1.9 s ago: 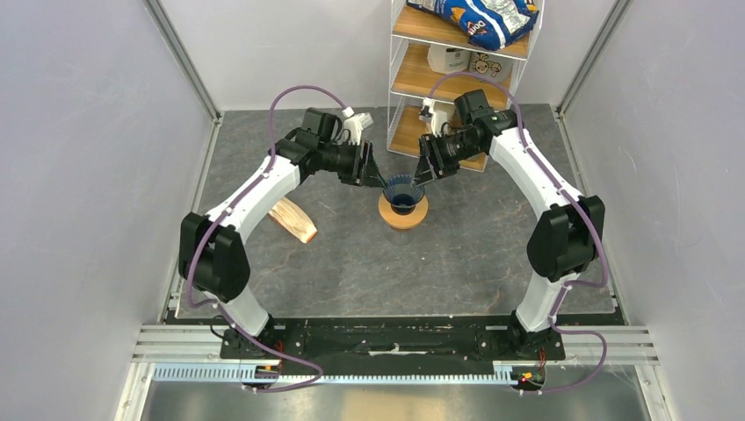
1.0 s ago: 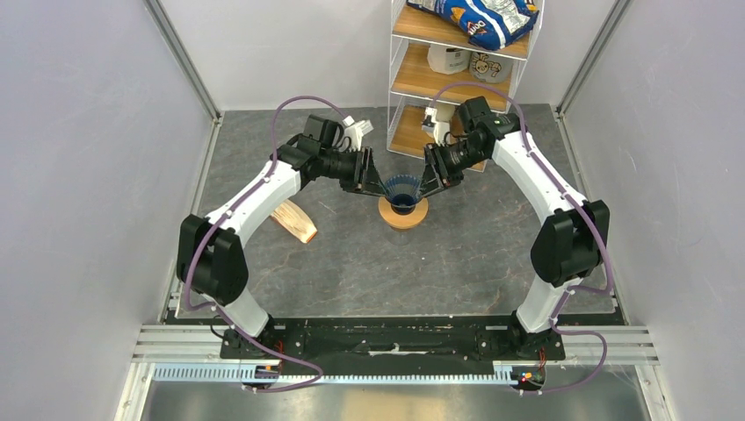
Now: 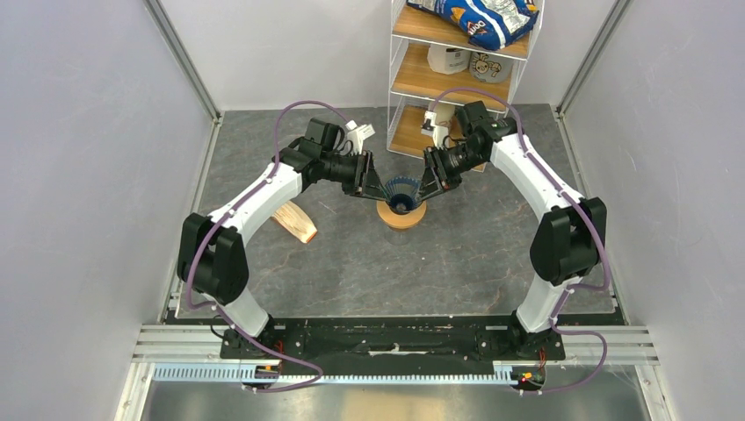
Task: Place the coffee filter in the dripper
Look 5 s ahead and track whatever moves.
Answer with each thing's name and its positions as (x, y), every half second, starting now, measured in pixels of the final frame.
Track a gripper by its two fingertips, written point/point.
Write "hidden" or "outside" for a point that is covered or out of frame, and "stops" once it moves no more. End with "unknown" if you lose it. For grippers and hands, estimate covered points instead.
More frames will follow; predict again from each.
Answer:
robot's left gripper: (385, 198)/(390, 198) (382, 193)/(390, 193) (385, 192)/(390, 191) (386, 192)/(390, 191) (386, 194)/(389, 193) (385, 193)/(389, 192) (381, 193)/(389, 191) (383, 188)/(390, 187) (384, 191)/(391, 190) (360, 168)/(376, 166) (285, 145)/(295, 155)
robot's right gripper: (416, 199)/(420, 198) (416, 196)/(422, 195) (416, 195)/(420, 195) (415, 195)/(419, 195) (414, 195)/(418, 195) (413, 195)/(416, 195) (412, 194)/(419, 193) (414, 190)/(419, 189) (414, 191)/(419, 190) (409, 181)/(424, 177) (415, 177)/(432, 166)

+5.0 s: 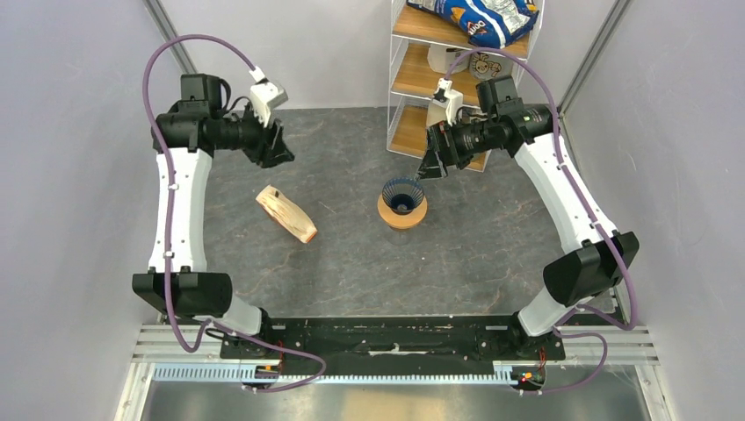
robot's left gripper: (284, 145)/(294, 156) (275, 181)/(275, 184) (280, 201)/(280, 201) stops

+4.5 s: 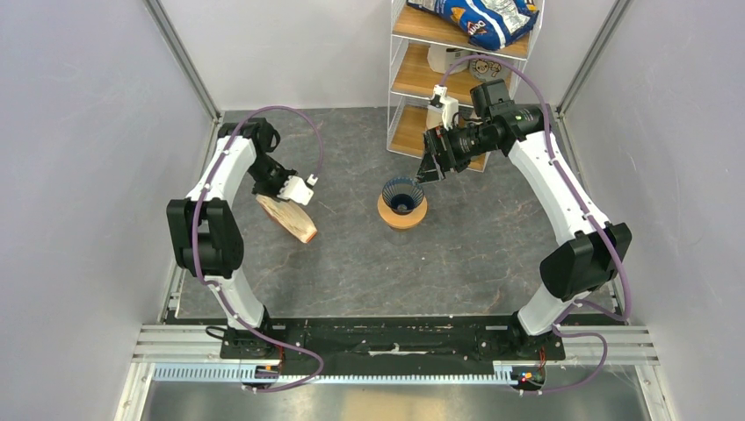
white paper coffee filter: (289, 213) (289, 213) (289, 213) (290, 213) (291, 212) (292, 211) (294, 206) (330, 195) (347, 185) (355, 179) (357, 181)
robot's left gripper: (281, 198)/(280, 201) (280, 201)/(280, 201) (281, 202)/(281, 202) (278, 196)/(278, 196) (276, 196)/(276, 196) (275, 191)/(275, 191) (279, 189)/(279, 189) (309, 183)/(309, 183) (337, 172)/(337, 172) stops
robot's right gripper: (414, 181)/(431, 172) (414, 182)/(430, 173) (413, 181)/(430, 172) (412, 181)/(429, 172) (412, 181)/(427, 173) (411, 181)/(426, 173) (410, 181)/(424, 172) (392, 181)/(402, 164) (369, 204)/(376, 181) stops

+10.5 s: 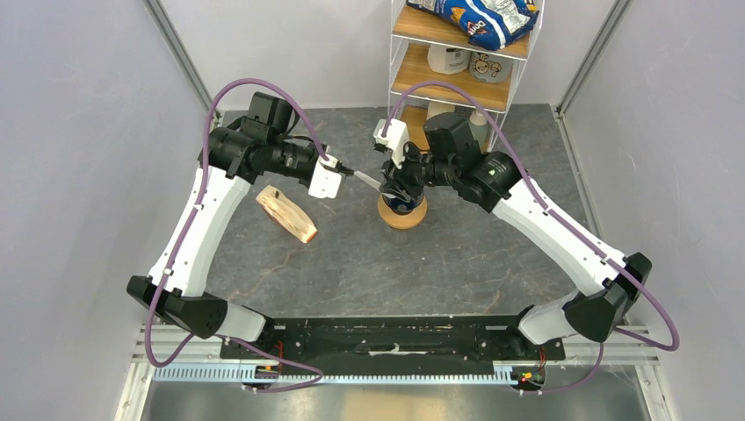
white paper coffee filter: (372, 184) (372, 184) (370, 177) (384, 142) (384, 114) (382, 112) (382, 113) (383, 113) (380, 115) (378, 119) (381, 122)
robot's left gripper: (354, 173)/(354, 173) (358, 174)/(358, 174) (361, 160)/(359, 175) (325, 113)/(349, 129) (348, 104)/(378, 107) (354, 113)/(384, 116) (354, 116)/(381, 119) (359, 116)/(383, 119) (359, 116)/(380, 116) (371, 120)/(371, 120) (369, 124)/(369, 124)
robot's right gripper: (380, 188)/(384, 179) (376, 187)/(380, 179) (377, 178)/(377, 178) (396, 142)/(396, 142) (390, 127)/(390, 127) (390, 127)/(390, 127) (390, 125)/(390, 125) (389, 125)/(389, 125) (390, 125)/(390, 125) (391, 122)/(391, 122) (401, 122)/(401, 122)

